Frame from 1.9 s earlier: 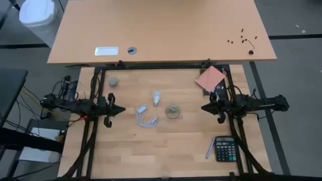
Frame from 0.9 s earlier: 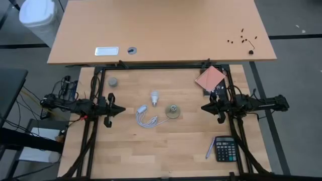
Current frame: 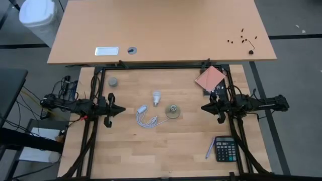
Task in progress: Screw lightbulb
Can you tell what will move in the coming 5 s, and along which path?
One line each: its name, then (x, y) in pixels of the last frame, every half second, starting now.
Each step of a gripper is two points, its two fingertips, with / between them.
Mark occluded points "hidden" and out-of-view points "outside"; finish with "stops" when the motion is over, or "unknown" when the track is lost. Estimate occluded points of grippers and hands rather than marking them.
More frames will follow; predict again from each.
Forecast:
robot's left gripper: (125, 110)/(125, 110) (125, 110)/(125, 110) (125, 110)/(125, 110) (125, 110)/(125, 110) (123, 106)/(123, 106) (123, 105)/(123, 105) (122, 98)/(122, 98) (121, 93)/(122, 97) (124, 90)/(126, 93) (128, 94)/(130, 97) (136, 97)/(138, 100)
robot's right gripper: (201, 108)/(201, 107) (201, 108)/(201, 107) (201, 108)/(201, 107) (201, 108)/(201, 107) (201, 108)/(201, 107) (201, 105)/(201, 104) (202, 105)/(202, 104) (200, 98)/(200, 97) (184, 92)/(184, 87) (170, 91)/(170, 83) (166, 87)/(165, 80)

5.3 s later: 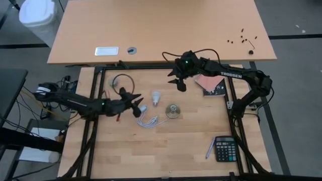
white light bulb: (156, 98) (156, 98) (156, 98) (159, 99) (163, 102) (164, 103) (161, 100) (161, 98) (163, 96) (165, 95) (166, 94)
robot's left gripper: (141, 95)/(144, 98) (145, 92)/(147, 94) (148, 93)/(151, 96) (154, 95)/(156, 97) (159, 95)/(160, 98) (157, 102)/(158, 105) (156, 99)/(159, 105) (157, 97)/(161, 102) (158, 96)/(161, 101) (159, 95)/(162, 100) (162, 94)/(165, 99)
robot's right gripper: (168, 83)/(168, 77) (172, 89)/(171, 83) (175, 91)/(174, 85) (173, 95)/(172, 90) (174, 96)/(172, 91) (173, 95)/(172, 90) (172, 95)/(170, 90) (171, 96)/(169, 90) (170, 96)/(169, 90) (170, 96)/(169, 90) (173, 94)/(172, 88)

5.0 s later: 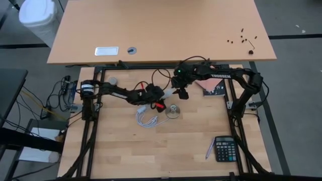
white light bulb: (166, 94) (166, 93) (166, 94) (167, 95) (168, 94) (169, 90) (171, 97) (171, 103) (171, 108) stops
robot's left gripper: (162, 94)/(165, 99) (162, 94)/(164, 99) (163, 94)/(165, 99) (164, 96)/(166, 101) (164, 96)/(165, 99) (164, 90)/(166, 94) (168, 96)/(168, 100) (170, 104)/(169, 108) (170, 109)/(168, 113) stops
robot's right gripper: (173, 94)/(172, 88) (174, 93)/(173, 88) (174, 93)/(173, 88) (173, 97)/(173, 91) (174, 97)/(173, 91) (176, 88)/(176, 82) (182, 98)/(179, 88) (179, 109)/(176, 95) (173, 114)/(168, 102) (170, 115)/(166, 104) (169, 114)/(165, 105)

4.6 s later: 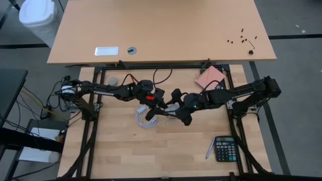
white light bulb: (171, 109) (171, 109) (172, 108) (174, 104) (176, 102) (175, 104) (174, 105) stops
robot's left gripper: (169, 111)/(168, 115) (170, 110)/(168, 114) (171, 106)/(169, 113) (167, 99)/(165, 106) (162, 101)/(163, 108) (167, 106)/(169, 113) (171, 105)/(173, 112) (174, 106)/(176, 111) stops
robot's right gripper: (170, 114)/(165, 104) (169, 114)/(165, 105) (170, 113)/(166, 105) (171, 111)/(168, 103) (174, 105)/(172, 96) (174, 106)/(172, 97) (173, 109)/(171, 101) (174, 109)/(172, 101) (175, 110)/(172, 102) (173, 114)/(170, 104) (174, 111)/(171, 101)

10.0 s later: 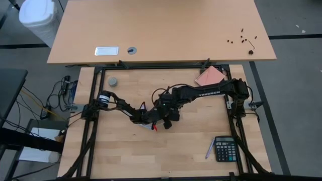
robot's left gripper: (172, 108)/(175, 113) (172, 108)/(175, 113) (173, 108)/(175, 113) (173, 109)/(175, 114) (174, 112)/(176, 117) (176, 116)/(176, 122) (176, 117)/(176, 122) (176, 116)/(176, 122) (176, 116)/(176, 122) (175, 115)/(176, 121) (174, 113)/(176, 118)
robot's right gripper: (172, 111)/(173, 103) (169, 110)/(172, 102) (171, 113)/(171, 101) (174, 115)/(170, 102) (177, 117)/(170, 106) (180, 117)/(170, 109) (181, 120)/(171, 112) (178, 121)/(170, 111) (178, 121)/(172, 112) (177, 120)/(173, 112) (176, 118)/(175, 109)

